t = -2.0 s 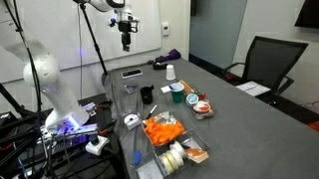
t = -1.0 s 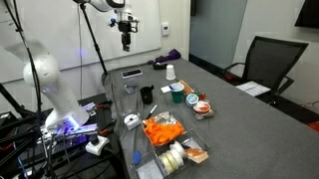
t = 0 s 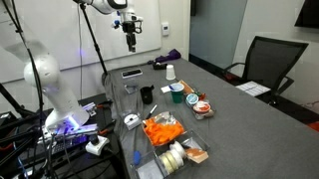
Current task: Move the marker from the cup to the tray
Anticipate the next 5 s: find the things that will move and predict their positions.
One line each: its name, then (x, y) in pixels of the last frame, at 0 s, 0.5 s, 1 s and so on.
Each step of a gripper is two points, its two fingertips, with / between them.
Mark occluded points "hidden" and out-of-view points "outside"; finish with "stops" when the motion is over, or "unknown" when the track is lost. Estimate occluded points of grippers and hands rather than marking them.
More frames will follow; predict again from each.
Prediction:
gripper: (134, 51)/(131, 51) (143, 53)/(141, 53) (153, 57)/(151, 55) (159, 59)/(157, 56) (159, 59)/(157, 56) (162, 61)/(161, 56) (165, 66)/(163, 60) (166, 68)/(165, 61) (169, 71)/(168, 65) (174, 76)/(170, 68) (175, 78)/(171, 70)

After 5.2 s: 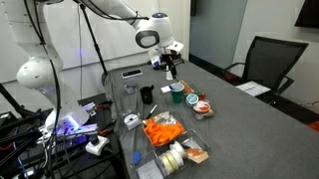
marker with blue cap: (175, 93) (175, 93) (175, 93) (175, 93) (175, 93) (175, 93) (176, 94) (176, 93) (176, 91) (177, 87) (178, 82)
gripper: (175, 78)/(171, 70) (174, 80)/(170, 73) (172, 87)/(169, 79) (172, 89)/(169, 81) (173, 90)/(169, 82) (173, 90)/(170, 85) (172, 91)/(171, 90) (172, 91)/(171, 89) (172, 88)/(171, 86) (172, 83)/(171, 81) (173, 77)/(172, 76)

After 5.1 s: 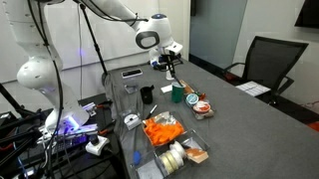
marker with blue cap: (178, 82) (179, 79) (179, 76) (174, 74) (169, 78) (167, 76) (160, 68) (145, 64) (138, 70) (137, 74) (133, 76)
gripper: (174, 77)/(173, 75) (175, 74)/(175, 73) (175, 71)/(174, 69) (169, 70)/(169, 68) (164, 72)/(163, 71) (163, 71)/(163, 70) (157, 62)/(156, 60) (141, 57)/(140, 55) (137, 68)/(136, 66) (137, 72)/(135, 70) (134, 73)/(133, 70)

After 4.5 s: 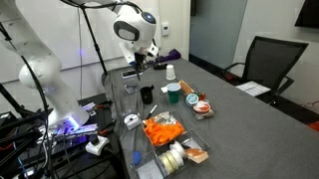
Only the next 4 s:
marker with blue cap: (138, 74) (133, 76) (129, 78) (127, 80) (127, 83) (128, 86) (129, 88) stops
gripper: (137, 72)/(135, 70) (135, 72)/(134, 70) (128, 75)/(127, 73) (126, 77)/(125, 75) (127, 79)/(126, 77) (126, 83)/(125, 81) (126, 85)/(125, 83) (128, 86)/(124, 81) (128, 87)/(120, 79)

